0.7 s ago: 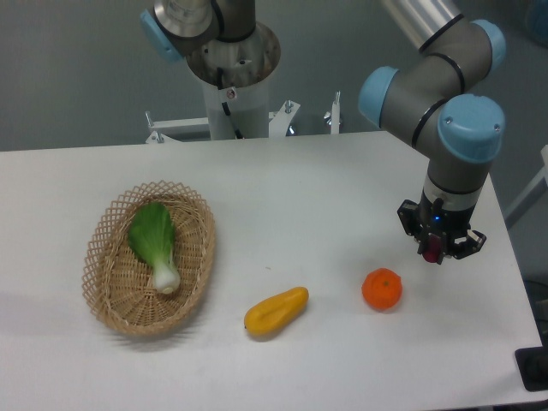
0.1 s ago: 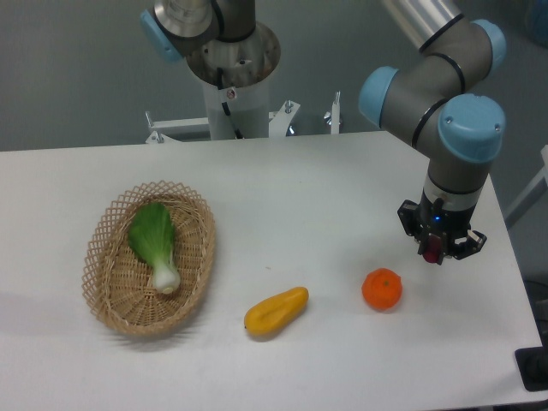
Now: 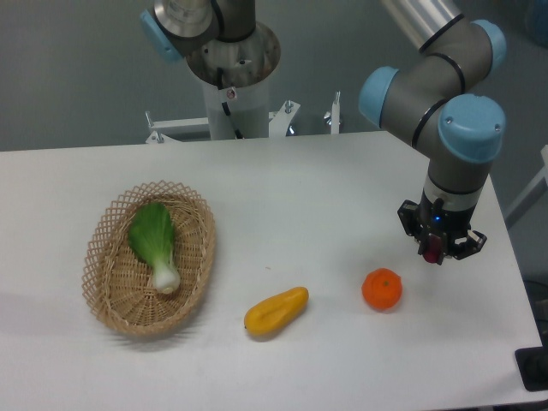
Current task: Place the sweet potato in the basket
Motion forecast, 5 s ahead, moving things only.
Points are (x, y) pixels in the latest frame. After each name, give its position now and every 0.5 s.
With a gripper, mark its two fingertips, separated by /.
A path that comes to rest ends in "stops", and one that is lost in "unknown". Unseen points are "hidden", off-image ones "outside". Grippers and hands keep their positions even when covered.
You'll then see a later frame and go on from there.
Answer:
purple sweet potato: (433, 248) (420, 254) (401, 262) (335, 279) (259, 287) (186, 284) (147, 276) (122, 267) stops
gripper: (442, 259)/(425, 251) (438, 260)/(422, 252) (410, 273)/(394, 264) (349, 298)/(333, 289) (258, 311)/(244, 302) (178, 309)/(166, 298) (132, 297)/(122, 286) (131, 306)/(102, 273) (137, 306)/(106, 273) (219, 306)/(179, 280) (325, 286)/(282, 260)

